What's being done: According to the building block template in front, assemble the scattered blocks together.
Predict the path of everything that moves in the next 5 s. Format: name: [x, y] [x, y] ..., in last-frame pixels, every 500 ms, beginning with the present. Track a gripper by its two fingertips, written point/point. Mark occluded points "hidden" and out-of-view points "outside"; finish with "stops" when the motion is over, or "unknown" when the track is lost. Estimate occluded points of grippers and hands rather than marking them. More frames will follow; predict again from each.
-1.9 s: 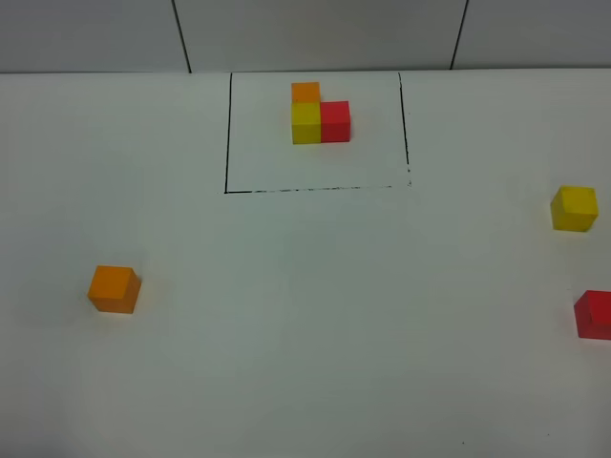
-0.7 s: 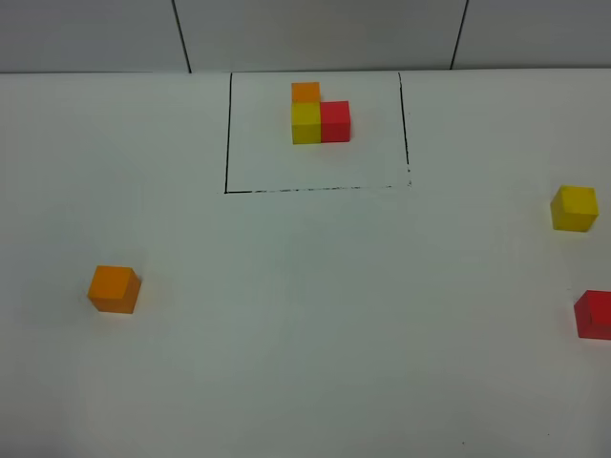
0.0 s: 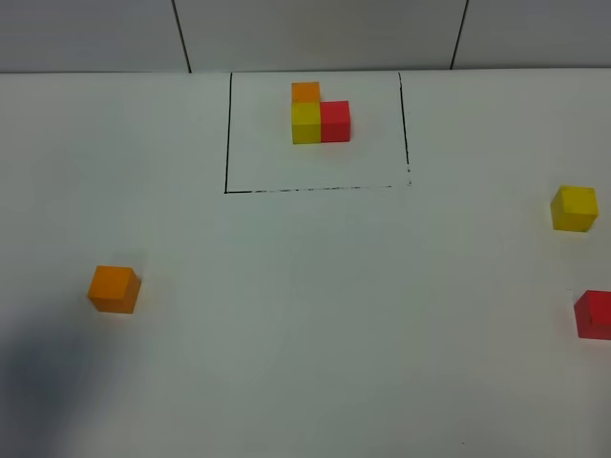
orange block: [115, 289] [115, 289] [115, 289] [115, 289] [115, 289] [112, 281] [172, 216] [274, 183] [315, 204] [322, 219] [322, 219]
left gripper: outside [108, 275]/[23, 271] [116, 283]/[33, 280] [131, 297]/[52, 295] [133, 303]/[71, 301] [128, 293]/[84, 288] [190, 236]/[154, 219] [285, 212]/[266, 183] [311, 236]/[316, 197] [313, 250]/[323, 212] [313, 250]/[323, 212]

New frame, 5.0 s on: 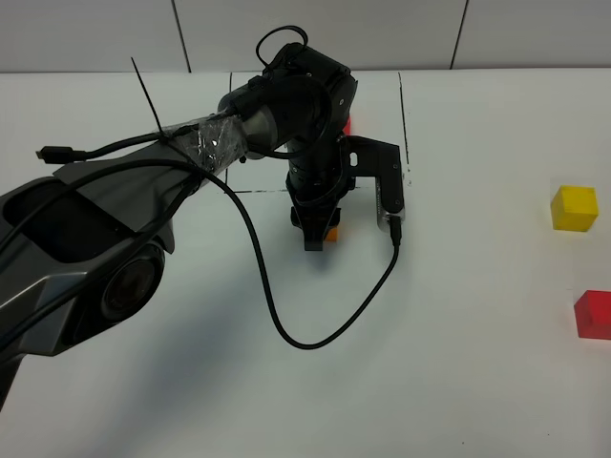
left gripper: [313, 250]/[323, 212] [316, 250]/[324, 212] [327, 240]/[324, 195] [290, 186]/[296, 157] [156, 125]/[95, 93] [3, 139]/[0, 113] outside outside outside outside outside

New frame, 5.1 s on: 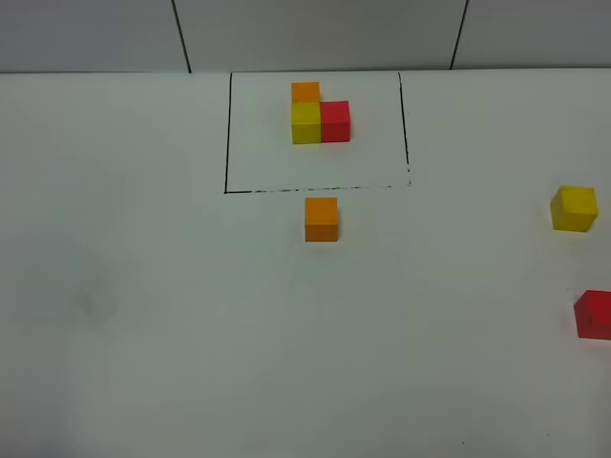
right gripper: outside outside outside outside outside [604, 279]/[609, 279] [606, 256]/[609, 255] [609, 233]/[609, 231] [571, 203]/[609, 200] [532, 205]/[609, 201] [528, 216]/[609, 212]

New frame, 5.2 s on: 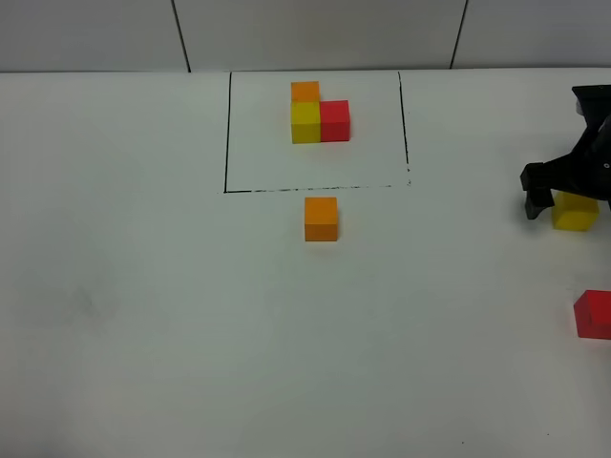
yellow block: [574, 208] [574, 208] [575, 209] [507, 223] [416, 240] [354, 263] [328, 259] [319, 267] [323, 260] [325, 255] [324, 251]
right gripper: [531, 219]/[609, 215] [535, 224]/[609, 221] [550, 228]/[599, 226] [485, 242]/[527, 241] [394, 260]/[437, 259] [333, 281]/[373, 283] [308, 278]/[347, 279] [299, 288]/[338, 288] [304, 281]/[342, 280] [306, 276]/[344, 275] [305, 272]/[342, 271]

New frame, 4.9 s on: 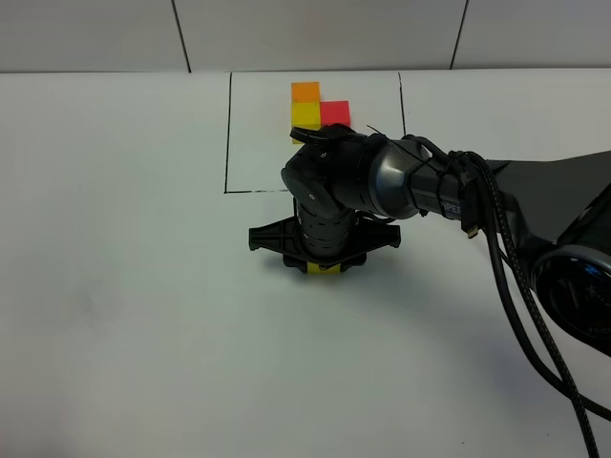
right gripper: [305, 272]/[342, 271] [305, 272]/[342, 271] [305, 272]/[342, 271] [305, 272]/[342, 271] [303, 269]/[340, 267] [301, 265]/[338, 263] [301, 265]/[338, 263] [292, 266]/[348, 261] [277, 267]/[364, 257] [351, 267]/[441, 242] [469, 286]/[559, 264]

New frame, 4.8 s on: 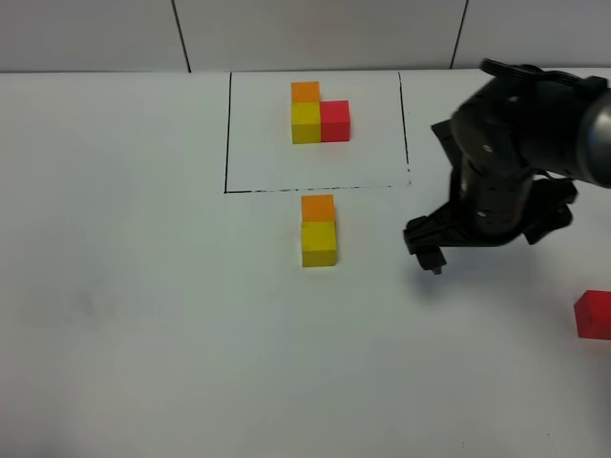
red block: [598, 315] [598, 315] [598, 315] [598, 315] [590, 308] [525, 282] [427, 249] [376, 239] [358, 241] [345, 243] [344, 244]
right gripper: [437, 274]/[530, 243] [527, 309]/[609, 301] [541, 318]/[609, 313] [556, 327]/[609, 324] [568, 326]/[605, 309] [524, 304]/[539, 274] [442, 273]/[435, 240] [397, 266]/[382, 229] [381, 271]/[365, 233] [368, 274]/[353, 236] [367, 275]/[351, 237]

